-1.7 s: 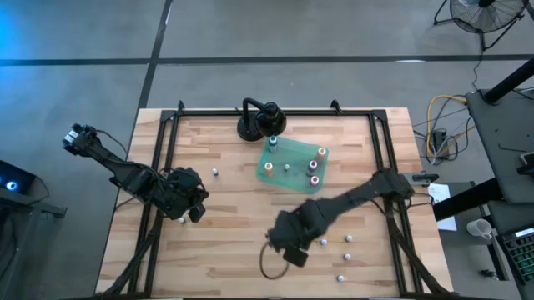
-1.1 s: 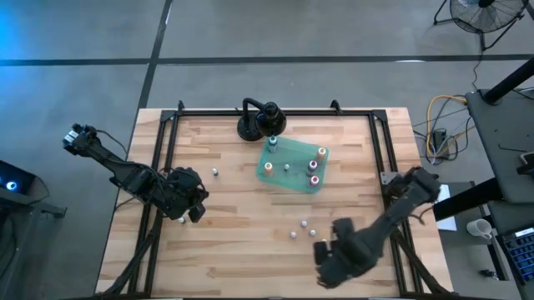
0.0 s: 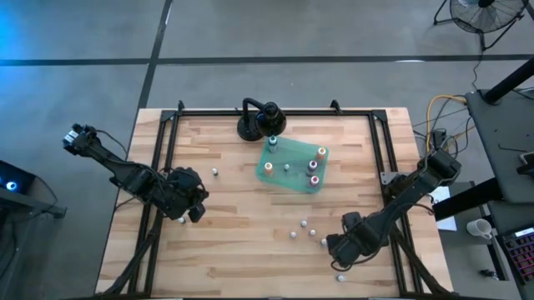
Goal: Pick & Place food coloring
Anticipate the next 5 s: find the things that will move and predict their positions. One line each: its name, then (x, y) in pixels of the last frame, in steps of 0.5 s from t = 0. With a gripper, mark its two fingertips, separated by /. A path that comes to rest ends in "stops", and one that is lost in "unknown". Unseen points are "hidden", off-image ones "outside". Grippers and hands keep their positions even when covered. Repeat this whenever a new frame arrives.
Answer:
robot's right gripper: (349, 246)/(358, 245) (347, 242)/(357, 241) (345, 239)/(353, 237) (348, 238)/(353, 237) (349, 239)/(352, 239) (345, 240)/(348, 239) (315, 216)/(317, 214) (301, 177)/(303, 176) (298, 144)/(300, 143) (298, 152)/(301, 151) (298, 160)/(300, 158)

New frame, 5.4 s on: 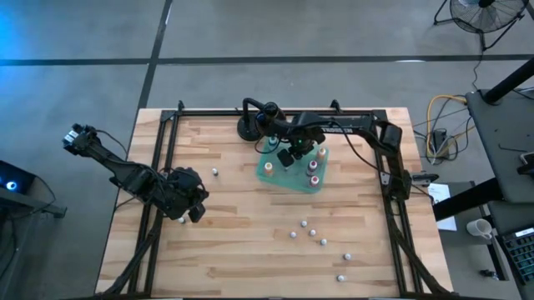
robot's right gripper: (299, 156)/(301, 154) (299, 158)/(303, 155) (297, 155)/(303, 151) (288, 175)/(293, 168) (307, 237)/(311, 228) (342, 258)/(350, 253) (342, 261)/(351, 258) stops

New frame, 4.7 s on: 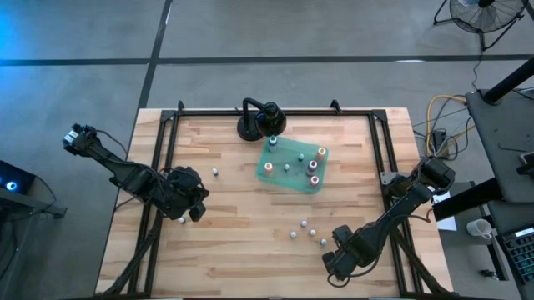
small red food coloring bottle: hidden hidden hidden hidden hidden hidden (284, 191) (255, 188) (248, 196) stops
robot's right gripper: (345, 260)/(350, 259) (345, 260)/(350, 258) (346, 260)/(349, 259) (349, 255)/(351, 254) (335, 229)/(336, 228) (315, 206)/(316, 206) (297, 189)/(298, 189) (289, 186)/(289, 186) (316, 236)/(318, 234) (339, 285)/(345, 276) (340, 291)/(345, 280)

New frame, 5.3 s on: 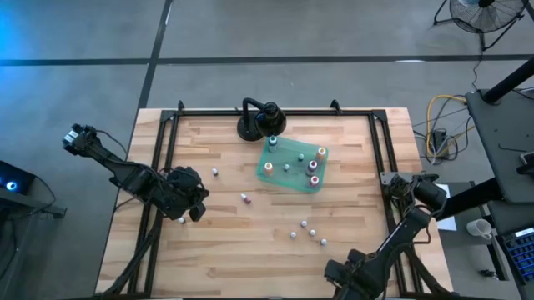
robot's right gripper: (342, 290)/(346, 279) (341, 288)/(344, 276) (339, 284)/(342, 275) (340, 280)/(342, 273) (338, 276)/(339, 273) (304, 209)/(305, 208) (295, 170)/(296, 168) (291, 179)/(293, 177) stops

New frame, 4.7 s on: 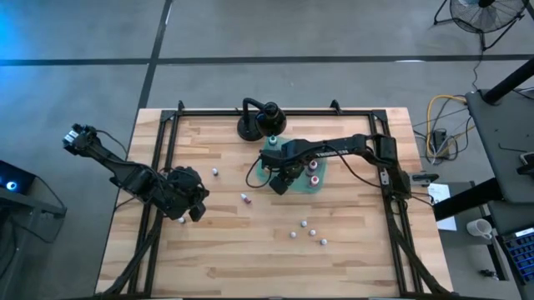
robot's left gripper: (209, 193)/(209, 193) (209, 193)/(209, 193) (209, 193)/(209, 193) (212, 191)/(212, 191) (216, 173)/(216, 173) (236, 176)/(236, 176) (241, 164)/(241, 164) (240, 183)/(240, 183) (243, 176)/(243, 176) (243, 175)/(241, 180) (245, 186)/(241, 194)
robot's right gripper: (288, 179)/(291, 176) (286, 176)/(291, 172) (284, 188)/(287, 182) (301, 223)/(303, 217) (310, 231)/(314, 227) (321, 230)/(324, 226) (345, 211)/(349, 207) (346, 201)/(349, 199) (346, 194)/(350, 192) (345, 190)/(349, 187) (345, 190)/(349, 187)

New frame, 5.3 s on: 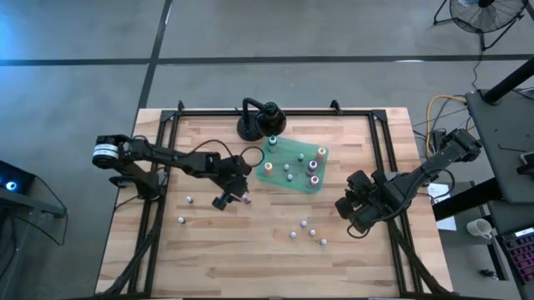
small red food coloring bottle: (245, 198) (245, 198) (246, 197) (248, 196) hidden hidden hidden hidden hidden (209, 214) (209, 214)
robot's left gripper: (247, 193)/(242, 200) (246, 193)/(242, 200) (247, 193)/(244, 198) (246, 194)/(245, 197) (246, 193)/(245, 195) (233, 183)/(233, 185) (213, 199)/(214, 200) (195, 217)/(196, 219) (199, 220)/(200, 221) (199, 218)/(201, 221) (209, 212)/(212, 216)

